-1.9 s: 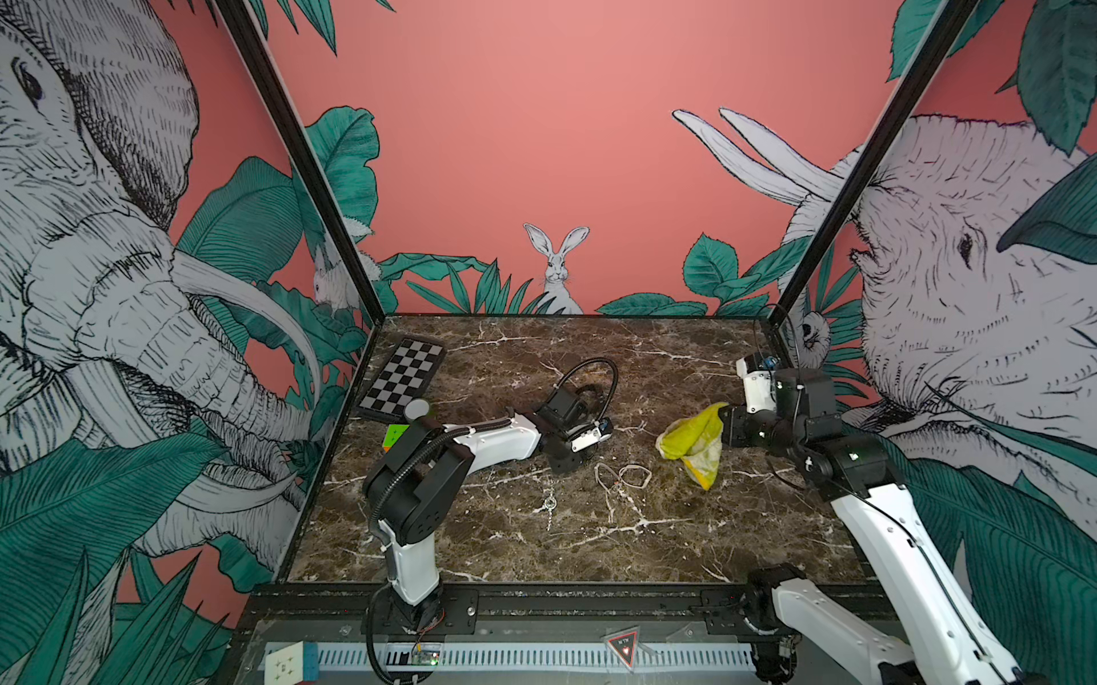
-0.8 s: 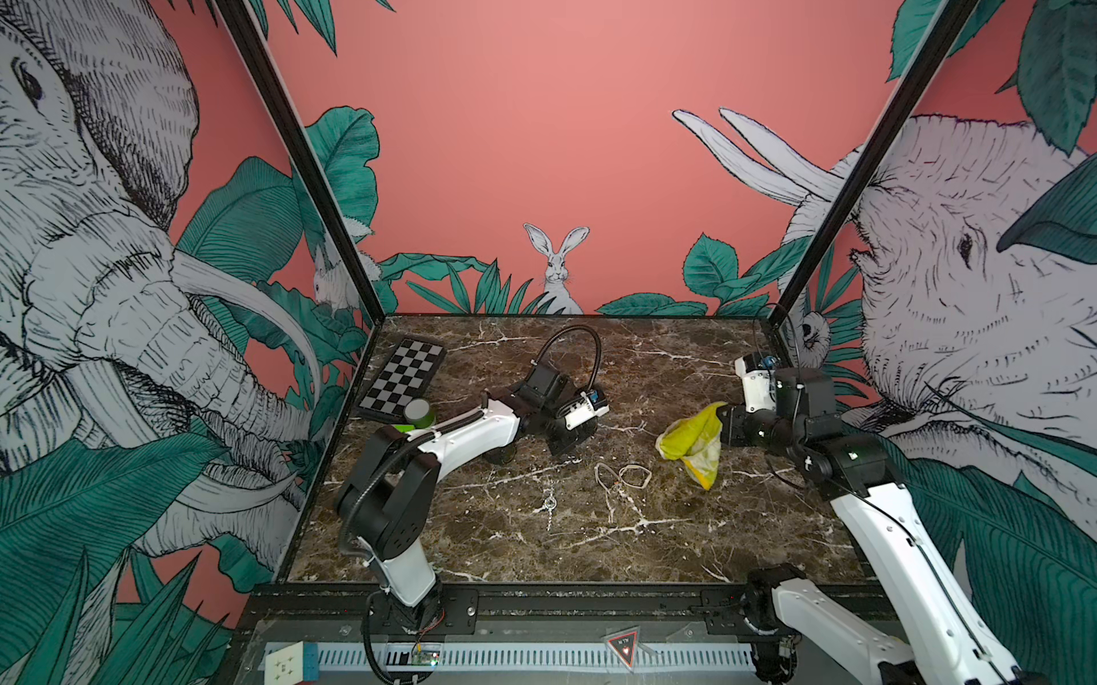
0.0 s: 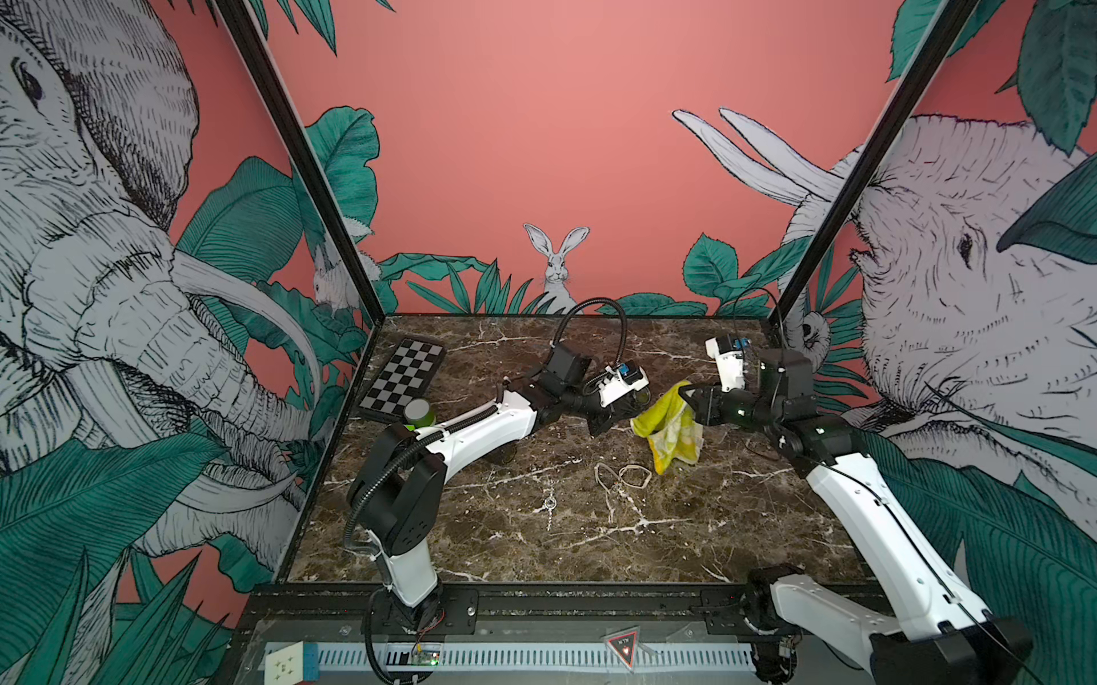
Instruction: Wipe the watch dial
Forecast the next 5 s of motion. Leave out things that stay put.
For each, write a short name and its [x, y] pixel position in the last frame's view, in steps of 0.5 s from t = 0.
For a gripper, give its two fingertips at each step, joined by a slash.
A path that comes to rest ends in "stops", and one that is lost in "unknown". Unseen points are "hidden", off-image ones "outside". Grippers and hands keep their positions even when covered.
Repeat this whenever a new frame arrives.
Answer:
black wristwatch: [638, 406] [651, 395] [657, 394] [658, 394] [658, 394] [658, 393] [658, 391] [657, 392] [658, 392] [648, 397] [634, 397]
robot's left gripper: [635, 409]/[635, 410] [654, 393]/[655, 394] [659, 398]/[659, 399] [659, 397]/[659, 398] [660, 392]/[660, 393] [660, 391]/[660, 392] [663, 389]/[663, 390] [660, 392]/[660, 393] [661, 393]/[661, 394] [648, 399]/[648, 400] [633, 402]/[633, 403]
robot's right gripper: [679, 396]/[679, 396] [667, 384]/[667, 384] [661, 383]/[661, 383] [672, 385]/[672, 385] [691, 386]/[692, 386] [681, 383]/[682, 383] [668, 376]/[668, 376] [669, 379]/[670, 379] [684, 383]/[685, 383] [704, 395]/[704, 395] [700, 403]/[725, 410]

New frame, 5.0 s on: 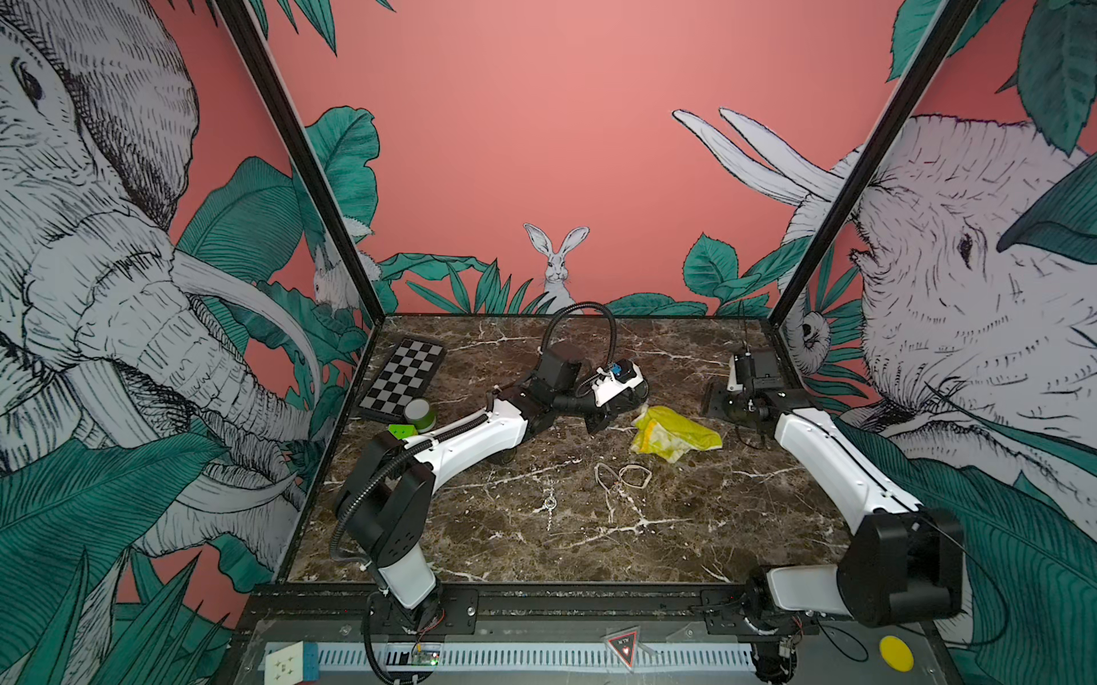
black wristwatch: [634, 397] [621, 402] [611, 405] [609, 406] [627, 395] [642, 393] [650, 392] [653, 391] [640, 396] [626, 406] [621, 408]
robot's left gripper: [633, 402]/[633, 403] [622, 407]/[623, 408] [610, 410]/[611, 411] [611, 410]/[611, 411] [628, 398]/[628, 399] [649, 391]/[649, 392] [655, 393]/[655, 394] [657, 391]/[657, 392] [642, 400]/[642, 401] [627, 411]/[628, 412] [622, 414]/[623, 415]
robot's right gripper: [700, 403]/[725, 410] [656, 413]/[680, 418] [638, 431]/[662, 435] [656, 427]/[658, 427] [676, 392]/[676, 392] [668, 372]/[668, 372] [656, 377]/[657, 377] [667, 384]/[668, 384] [680, 404]/[680, 404] [673, 416]/[695, 422] [661, 424]/[687, 431]

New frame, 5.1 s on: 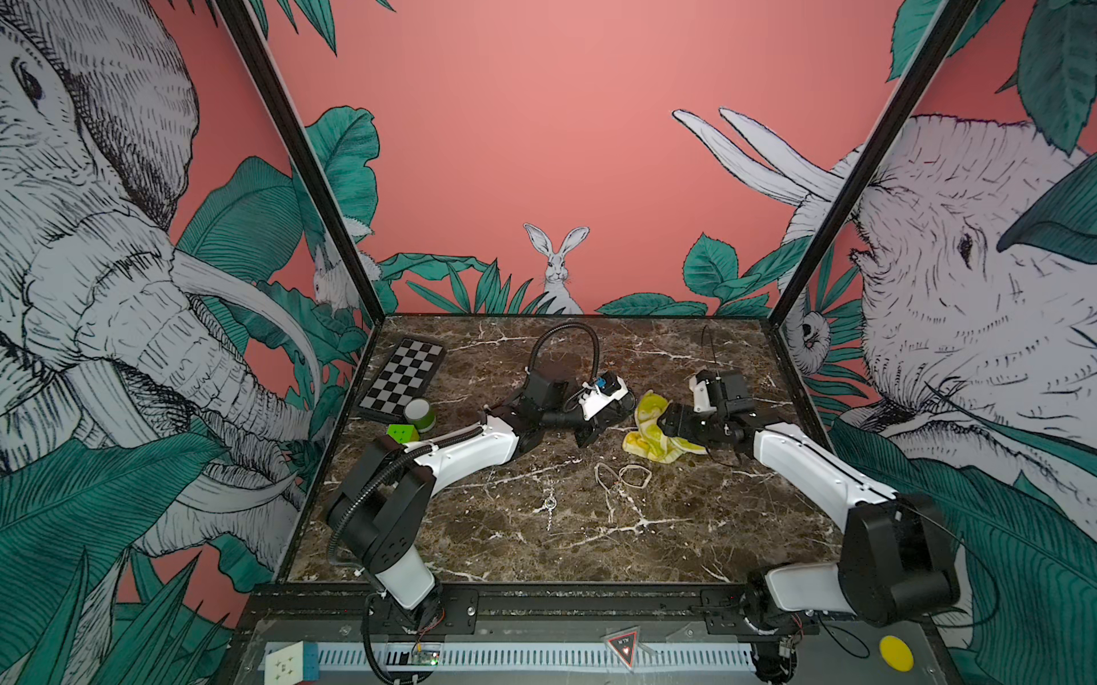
black wristwatch: [620, 408] [619, 408] [632, 407] [646, 409] stops
robot's left gripper: [622, 415]/[622, 416] [620, 415]/[621, 416] [638, 402]/[638, 403] [654, 413]/[654, 414] [652, 414]/[652, 415] [653, 413]/[653, 414] [660, 401]/[661, 402] [659, 401]/[659, 402] [654, 402]/[655, 403] [653, 402]/[653, 403] [655, 415]/[655, 416]
robot's right gripper: [658, 425]/[684, 432] [657, 426]/[658, 426] [675, 399]/[676, 399] [667, 400]/[668, 400] [656, 401]/[657, 401] [665, 402]/[665, 402] [676, 399]/[676, 399] [668, 397]/[668, 397] [659, 394]/[659, 394] [660, 390]/[660, 390] [682, 399]/[682, 399]

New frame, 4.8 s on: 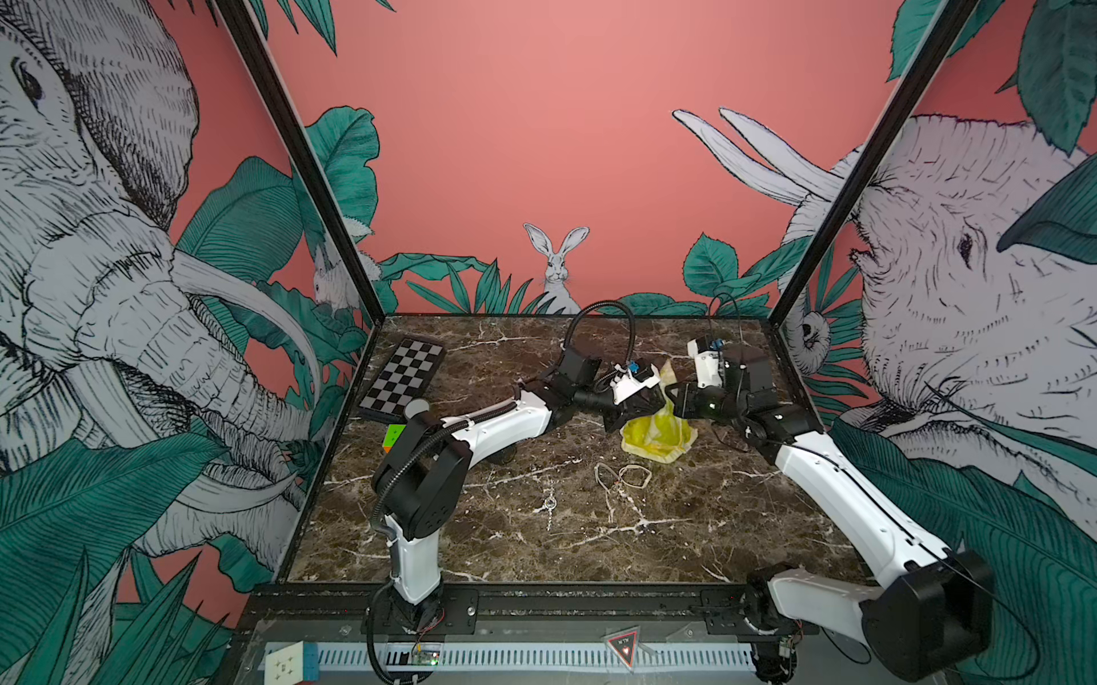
black wristwatch: [650, 402] [650, 411] [583, 402] [547, 403] stops
black wristwatch: [497, 449] [497, 449] [497, 449] [497, 449] [497, 449] [497, 449] [498, 449] [504, 451] [519, 455] [531, 457] [530, 457]
robot's left gripper: [655, 408]/[655, 409] [650, 418]/[650, 419] [581, 409]/[582, 410] [557, 400]/[558, 401] [544, 401]/[557, 412] [540, 399]/[564, 418] [517, 395]/[549, 414] [496, 443]/[532, 452] [508, 450]/[543, 455] [536, 449]/[570, 454] [528, 417]/[562, 424]
robot's right gripper: [667, 394]/[667, 394] [700, 402]/[701, 402] [707, 402]/[707, 402] [707, 397]/[707, 397] [708, 397]/[708, 397] [708, 398]/[708, 398] [706, 399]/[706, 399] [702, 406]/[702, 406] [705, 410]/[705, 410] stops

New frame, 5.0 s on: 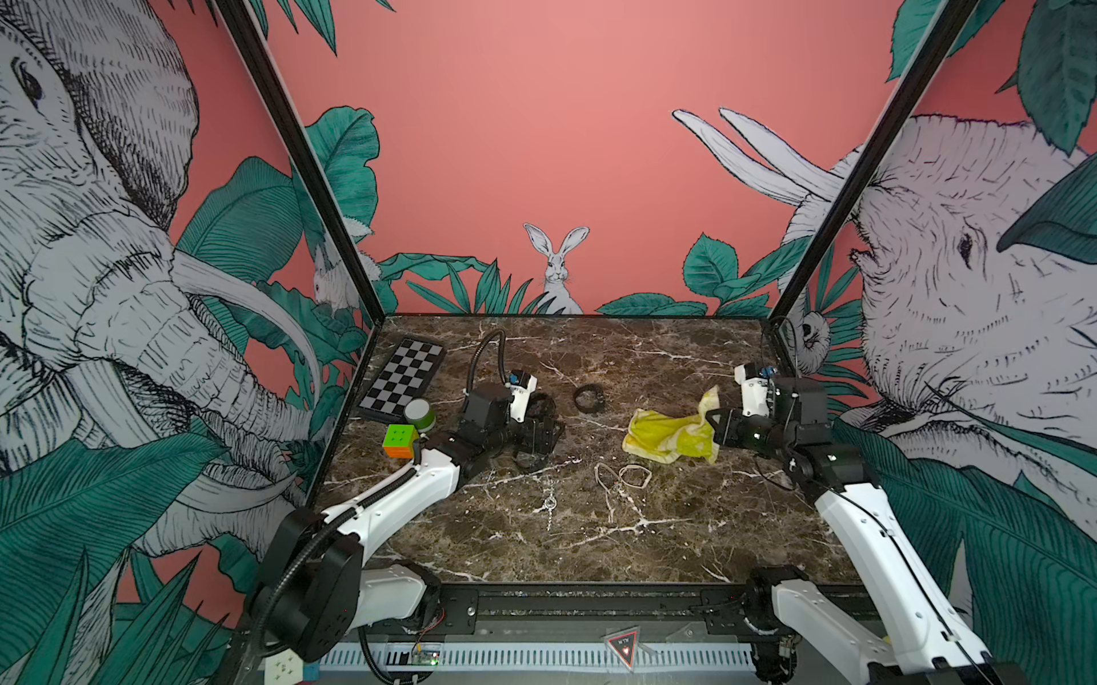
black wristwatch: [530, 457] [530, 457] [530, 457] [529, 460] [529, 463] [532, 465] [533, 466] [548, 454] [579, 428] [627, 416] [644, 404]
robot's left gripper: [528, 417]/[562, 424] [509, 406]/[546, 410] [507, 404]/[535, 410] [518, 448]/[542, 457] [524, 457]/[545, 468] [527, 456]/[546, 468] [538, 460]/[542, 462] [550, 454]/[550, 455] [594, 421]/[595, 422] [635, 416]/[635, 417] [651, 404]/[652, 406]
robot's right gripper: [705, 418]/[705, 418] [707, 415]/[707, 416] [706, 417]/[707, 417] [704, 418]/[705, 419] [703, 417]/[703, 417] [701, 418]/[702, 418] [702, 418]/[703, 418] [704, 418]/[704, 418] [703, 409]/[703, 409] [681, 389]/[682, 389] [664, 386]/[664, 386]

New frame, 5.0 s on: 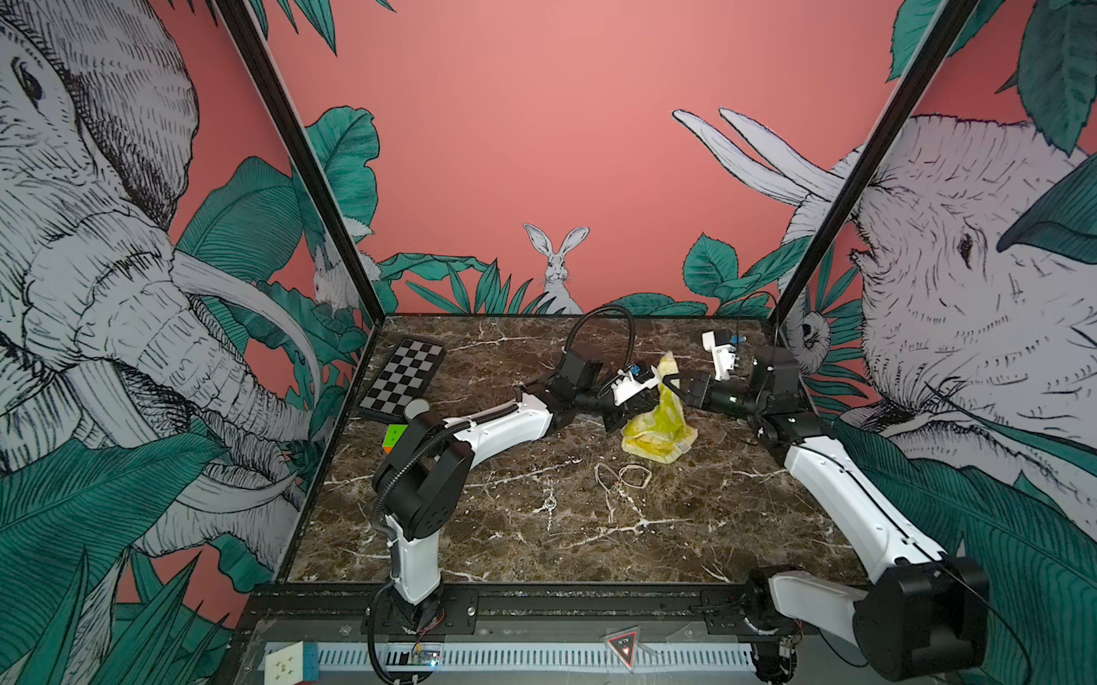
robot's right gripper: [664, 386]/[664, 386] [654, 391]/[655, 391] [674, 401]/[674, 401] [679, 398]/[680, 398] [658, 391]/[658, 391] [656, 398]/[656, 398] [674, 405]/[674, 405] [682, 400]/[682, 400] [654, 394]/[655, 394] [657, 398]/[657, 398] [677, 414]/[677, 414]

